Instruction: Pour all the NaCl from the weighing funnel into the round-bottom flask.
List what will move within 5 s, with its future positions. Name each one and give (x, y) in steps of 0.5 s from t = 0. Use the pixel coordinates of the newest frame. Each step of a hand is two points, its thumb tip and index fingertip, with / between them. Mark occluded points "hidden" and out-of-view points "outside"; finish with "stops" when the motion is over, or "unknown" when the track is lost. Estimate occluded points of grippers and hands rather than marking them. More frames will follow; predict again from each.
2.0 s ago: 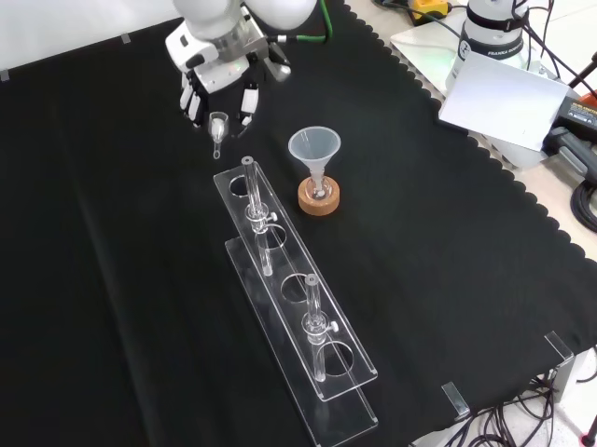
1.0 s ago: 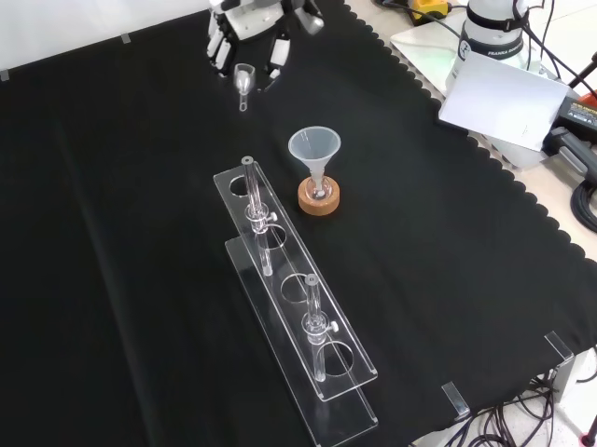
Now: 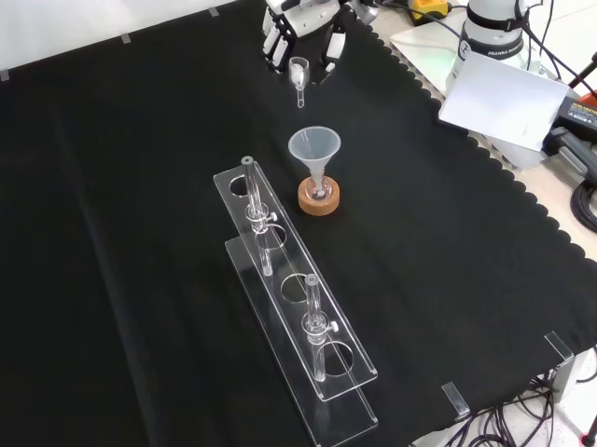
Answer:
glass weighing funnel: (299, 78) (302, 87) (301, 95) (302, 98) (305, 98) (307, 98) (310, 99) (312, 101) stops
five-fingered robot hand: (316, 82)/(284, 72) (320, 88)/(288, 82) (318, 95)/(286, 91) (319, 98)/(288, 95) (322, 97)/(290, 95) (324, 95)/(292, 95) (327, 96)/(294, 96) stops

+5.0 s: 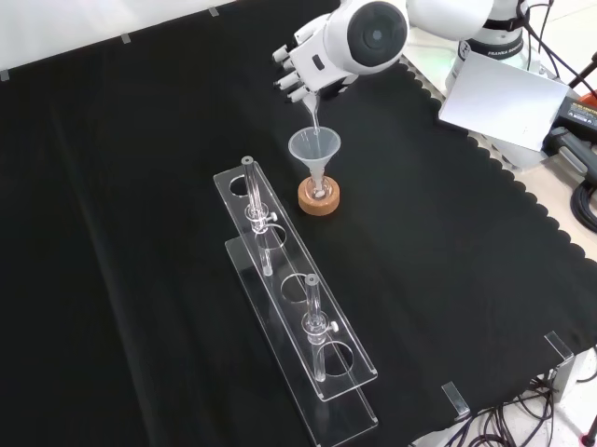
five-fingered robot hand: (327, 97)/(295, 101) (325, 97)/(294, 103) (325, 98)/(294, 104) (324, 98)/(294, 105) (324, 99)/(294, 106) stops

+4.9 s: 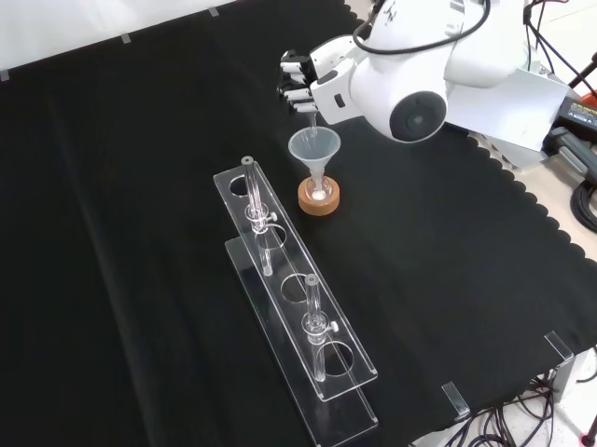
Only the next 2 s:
glass weighing funnel: (312, 112) (311, 111) (305, 104) (299, 98) (295, 93)
five-fingered robot hand: (324, 102)/(295, 112) (325, 101)/(294, 107) (320, 95)/(288, 100) (315, 90)/(283, 92) (312, 86)/(278, 87)

